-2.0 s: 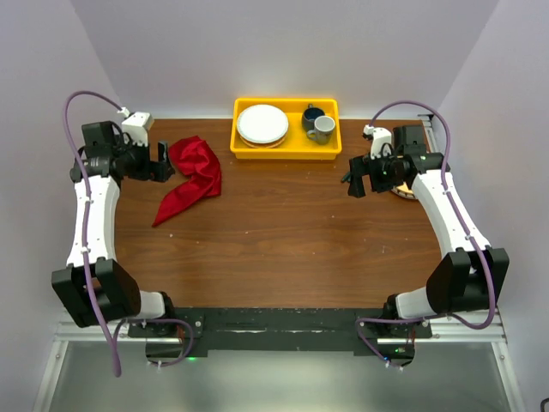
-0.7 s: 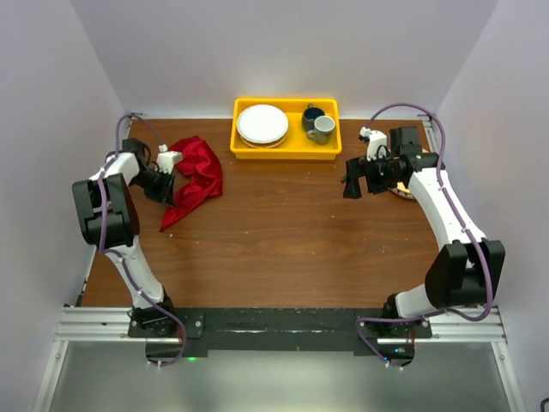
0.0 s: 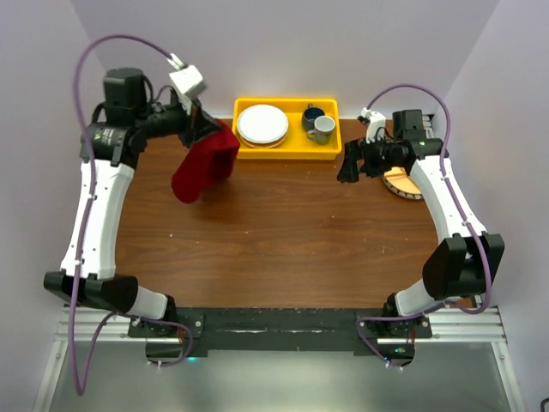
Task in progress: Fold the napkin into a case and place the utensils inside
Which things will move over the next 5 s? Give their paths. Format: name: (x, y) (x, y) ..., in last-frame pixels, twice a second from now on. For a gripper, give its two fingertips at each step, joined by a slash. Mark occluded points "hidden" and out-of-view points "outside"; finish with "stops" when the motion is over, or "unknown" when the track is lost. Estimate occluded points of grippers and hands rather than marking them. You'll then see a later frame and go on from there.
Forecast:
red cloth napkin: (206, 161) (251, 178) (236, 207) (234, 204) (234, 204) (234, 204) (234, 204) (234, 204) (234, 204) (233, 201) (230, 186)
robot's left gripper: (221, 125)/(221, 125) (204, 91)/(204, 91) (150, 178)/(168, 181) (203, 247)/(205, 259) (211, 251)/(210, 262) (211, 251)/(211, 251) (211, 190)/(211, 190) (195, 155)/(195, 155) (195, 157)/(195, 157) (194, 157)/(194, 157) (173, 112)/(173, 112)
robot's right gripper: (338, 177)/(360, 170) (337, 175)/(357, 167) (326, 220)/(341, 205) (322, 235)/(332, 223) (321, 235)/(331, 224) (321, 234)/(332, 223) (319, 231)/(332, 218) (314, 233)/(326, 218) (303, 245)/(308, 229) (306, 234)/(306, 234) (315, 141)/(315, 141)

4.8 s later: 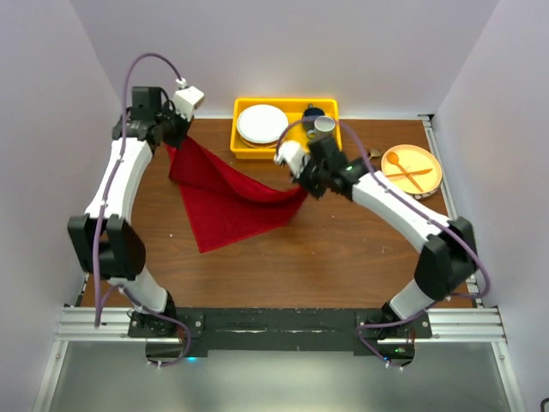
red cloth napkin: (230, 197) (230, 168) (248, 184) (261, 235) (263, 253) (264, 251) (264, 249) (262, 242) (261, 236) (264, 236) (266, 236)
robot's left gripper: (185, 135)/(185, 135) (149, 100)/(149, 100) (119, 124)/(119, 124) (171, 143)/(171, 143) (185, 175)/(197, 180) (188, 204)/(197, 210) (201, 205)/(207, 209) (196, 195)/(206, 201) (188, 224)/(196, 232) (188, 252)/(193, 260) (192, 222)/(202, 238)
robot's right gripper: (306, 187)/(306, 187) (340, 111)/(340, 111) (410, 110)/(410, 110) (341, 147)/(341, 147) (321, 177)/(334, 163) (306, 203)/(315, 193) (318, 214)/(325, 208) (317, 210)/(329, 202) (317, 236)/(326, 227) (325, 241)/(333, 231) (318, 213)/(329, 201)

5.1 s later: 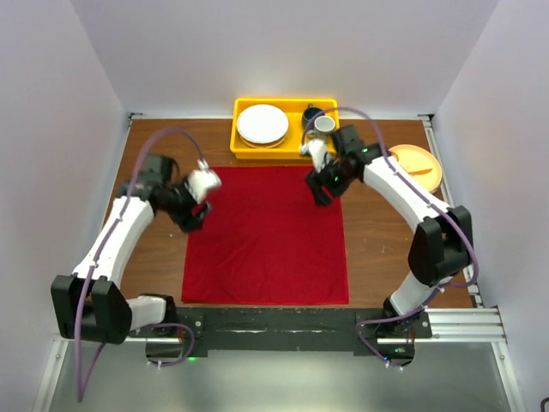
robot's left gripper: (190, 210)/(202, 227) (168, 145)/(194, 154) (166, 145)/(191, 150) (164, 143)/(189, 148) (168, 147)/(190, 151) (171, 153)/(192, 156) (179, 160)/(198, 163) (192, 165)/(202, 167) (203, 168)/(203, 168) (199, 162)/(199, 162) (193, 218)/(193, 218)
robot's right gripper: (317, 205)/(329, 192) (324, 172)/(336, 167) (330, 171)/(340, 169) (328, 170)/(336, 168) (331, 168)/(335, 168) (330, 168)/(330, 168) (329, 157)/(329, 157) (329, 164)/(329, 164) (328, 165)/(328, 165) (333, 161)/(333, 161) (346, 200)/(346, 200)

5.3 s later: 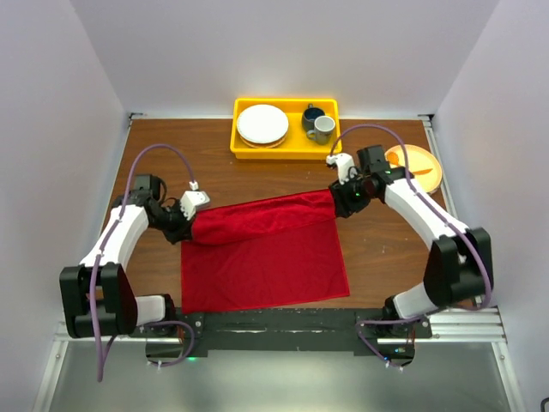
red cloth napkin: (262, 253) (262, 253) (263, 248) (264, 236) (265, 231) (267, 233) (267, 233) (267, 233) (267, 236) (268, 243) (268, 246)
robot's left gripper: (192, 237)/(192, 237) (191, 233)/(191, 233) (192, 230)/(192, 230) (197, 202)/(197, 202) (193, 204)/(193, 204) (198, 215)/(203, 222) (196, 219)/(201, 227) (196, 223)/(196, 223) (192, 218)/(192, 218) (184, 263)/(184, 263) (189, 275)/(189, 275)
robot's right gripper: (336, 214)/(344, 208) (328, 212)/(338, 206) (330, 210)/(330, 210) (333, 186)/(333, 186) (337, 195)/(337, 195) (338, 206)/(338, 206) (338, 206)/(338, 206) (338, 207)/(338, 207) (340, 202)/(340, 202) (345, 251)/(345, 251) (347, 262)/(347, 262)

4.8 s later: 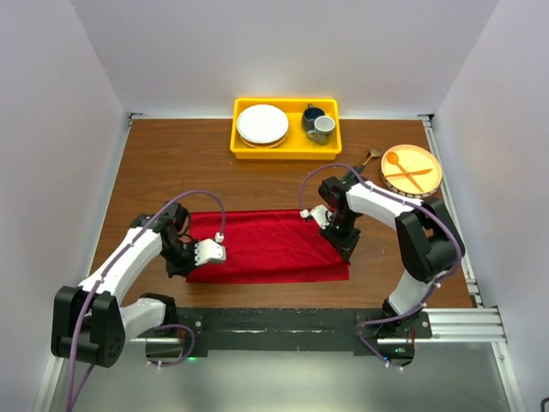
red cloth napkin: (268, 246) (268, 246) (268, 246) (268, 244) (269, 239) stops
robot's left gripper: (187, 275)/(187, 275) (188, 274)/(188, 277) (198, 244)/(199, 253) (206, 234)/(210, 241) (203, 206)/(215, 222) (212, 137)/(235, 154) (252, 198)/(265, 192) (255, 209)/(266, 199) (226, 205)/(234, 193) (206, 205)/(213, 193) (217, 201)/(225, 189)
robot's right gripper: (345, 260)/(345, 260) (346, 267)/(348, 264) (335, 246)/(339, 242) (328, 231)/(333, 227) (318, 215)/(329, 208) (283, 134)/(302, 124) (261, 192)/(274, 200) (260, 196)/(272, 206) (267, 195)/(277, 205) (268, 195)/(278, 206) (239, 190)/(248, 201)

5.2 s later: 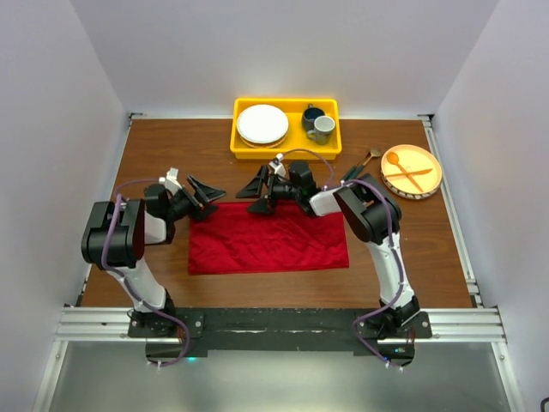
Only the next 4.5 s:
robot's left gripper: (217, 206)/(224, 192) (210, 205)/(219, 190) (209, 204)/(218, 190) (209, 202)/(219, 190) (259, 194)/(271, 189) (278, 200)/(291, 190) (237, 198)/(248, 184) (187, 174)/(207, 174) (206, 212)/(223, 230) (203, 216)/(219, 235)
robot's right gripper: (237, 195)/(247, 208) (255, 186)/(263, 202) (291, 179)/(299, 194) (307, 183)/(317, 196) (301, 182)/(307, 186) (308, 202)/(310, 203) (309, 202)/(310, 203) (308, 203)/(313, 205) (304, 196)/(311, 194) (312, 211)/(315, 209)

